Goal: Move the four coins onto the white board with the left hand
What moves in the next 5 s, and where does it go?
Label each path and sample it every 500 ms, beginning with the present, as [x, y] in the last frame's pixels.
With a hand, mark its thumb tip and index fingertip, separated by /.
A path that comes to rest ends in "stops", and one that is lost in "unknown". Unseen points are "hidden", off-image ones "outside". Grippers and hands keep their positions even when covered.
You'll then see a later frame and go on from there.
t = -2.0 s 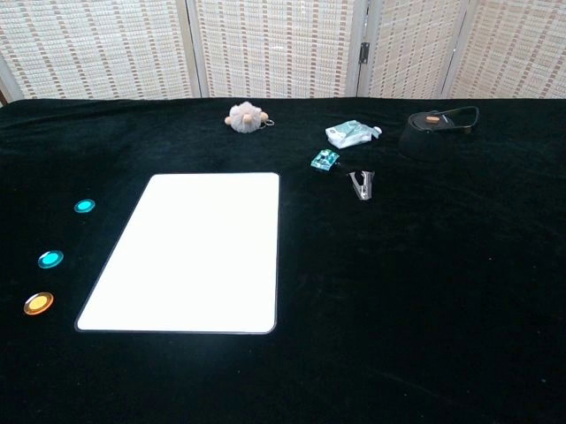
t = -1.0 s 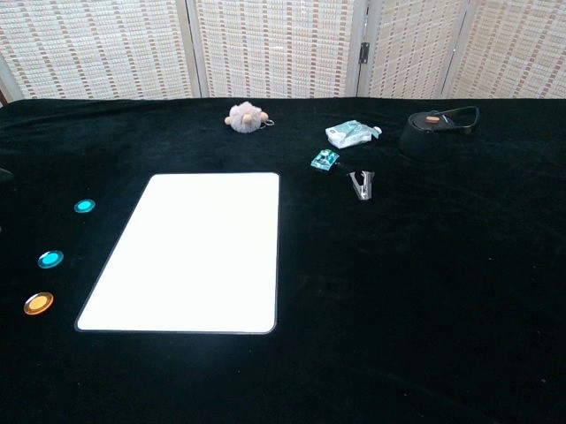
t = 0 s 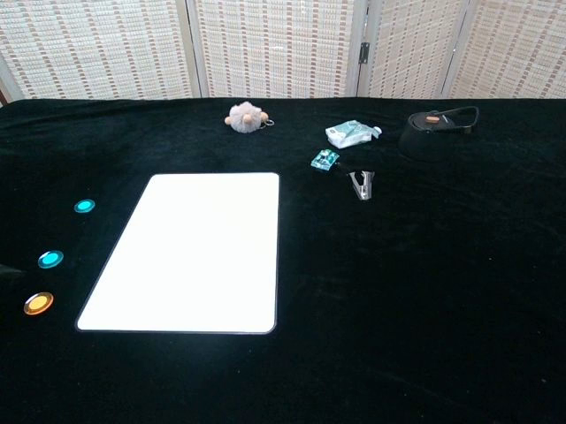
orange coin: hidden hidden hidden hidden [90, 225] [135, 217] [154, 219] [158, 223] stops
five-fingered robot hand: outside outside outside [0, 329]/[3, 303] [64, 256]/[84, 234] [126, 228]/[146, 210] [140, 224]/[162, 204] [102, 239]/[130, 212] [44, 277]/[74, 250] [25, 312]/[57, 284] [27, 317]/[54, 291]

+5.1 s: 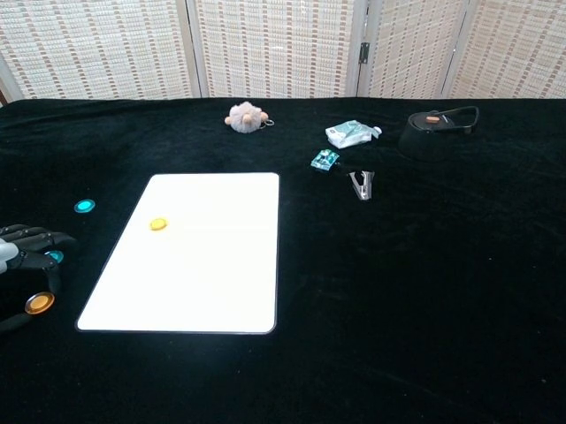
orange coin: [40, 303] [42, 299] [92, 232] [155, 209] [184, 214] [187, 223] stops
five-fingered robot hand: [28, 316]/[55, 291] [32, 313]/[56, 289] [85, 244]/[107, 225] [148, 220]/[167, 203] [177, 224]/[194, 209] [180, 230]/[199, 212] [155, 214]/[176, 193] [114, 209]/[132, 189] [79, 218]/[93, 200] [81, 214]/[92, 199] [83, 210]/[96, 195]

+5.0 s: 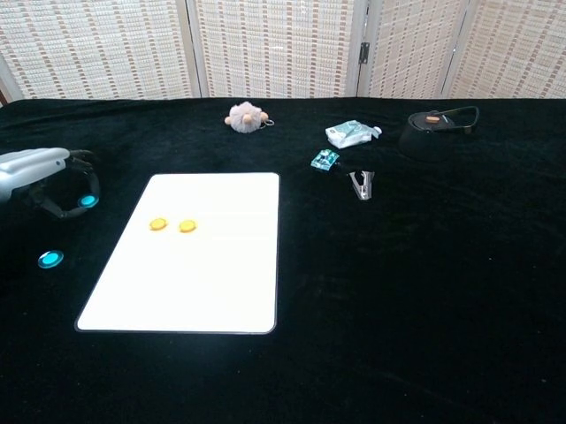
teal coin: [88, 201] [117, 217] [139, 242] [147, 250] [151, 256] stops
teal coin: [50, 259] [50, 259] [50, 259] [50, 259] [50, 259] [50, 259] [50, 259] [52, 259] [67, 253] [127, 231] [185, 245]
five-fingered robot hand: [83, 210]/[96, 195] [111, 229]/[129, 212] [131, 254]/[153, 236] [118, 260]/[142, 240] [68, 260]/[96, 234] [45, 269]/[70, 242] [41, 271]/[63, 248] [44, 270]/[63, 250] [59, 264]/[78, 245] [118, 242]/[139, 223] [175, 256]/[196, 238]

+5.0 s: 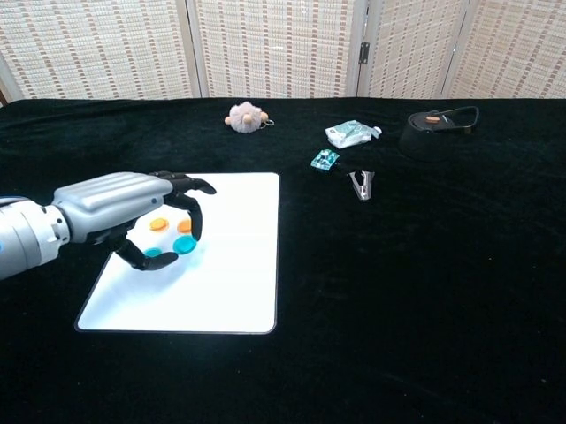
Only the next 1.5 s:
teal coin: [185, 245] [186, 252] [188, 258] [189, 260]
five-fingered robot hand: [175, 256]/[196, 238] [177, 263]/[197, 246] [176, 266]/[201, 243] [139, 219]/[166, 184]

